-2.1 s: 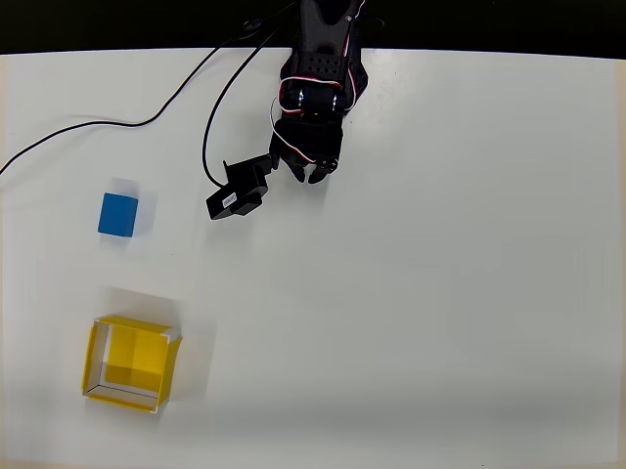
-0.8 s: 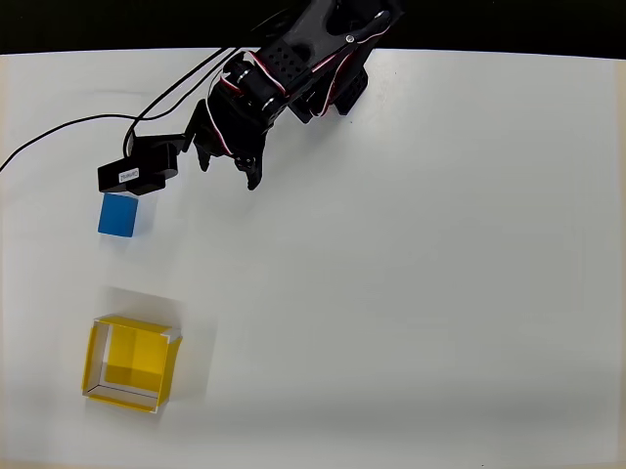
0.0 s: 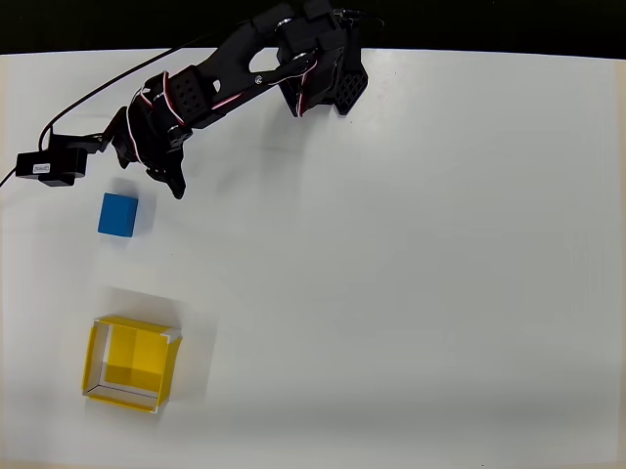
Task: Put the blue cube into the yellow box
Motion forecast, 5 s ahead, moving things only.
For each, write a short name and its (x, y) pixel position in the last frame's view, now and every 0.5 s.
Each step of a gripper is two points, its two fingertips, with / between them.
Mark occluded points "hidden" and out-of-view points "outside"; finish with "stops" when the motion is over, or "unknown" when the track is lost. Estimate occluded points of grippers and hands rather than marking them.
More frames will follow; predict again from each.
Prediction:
blue cube: (117, 215) (117, 215) (117, 215) (117, 215) (117, 215) (117, 215) (115, 216) (111, 216) (104, 234) (70, 298) (75, 346)
gripper: (127, 169)/(171, 198) (100, 179)/(141, 212) (73, 186)/(110, 223) (77, 200)/(113, 238) (76, 205)/(115, 239) (91, 206)/(132, 235) (97, 209)/(127, 233) (99, 209)/(119, 224) (100, 223)/(120, 237) (45, 302)/(68, 321) (54, 344)/(75, 362)

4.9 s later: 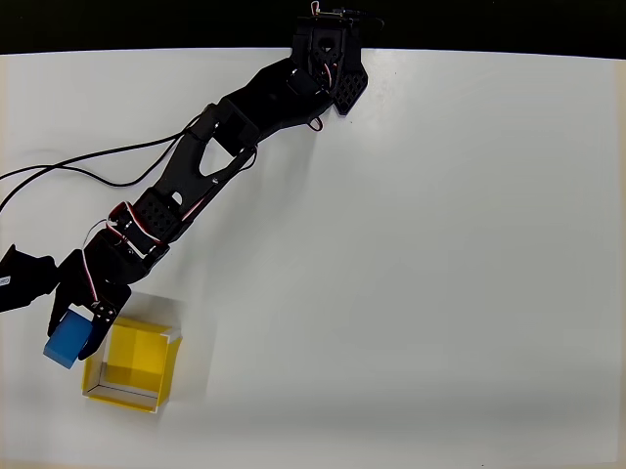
blue cube: (68, 339) (103, 372) (121, 372) (133, 372) stops
gripper: (50, 337)/(72, 355) (84, 375)/(107, 390) (98, 374)/(121, 389) (103, 373)/(132, 393) (104, 355)/(118, 366) (206, 307)/(209, 308) (261, 269)/(261, 269) (298, 232)/(298, 232) (308, 194)/(308, 194) (306, 181)/(306, 181) (306, 181)/(306, 181)

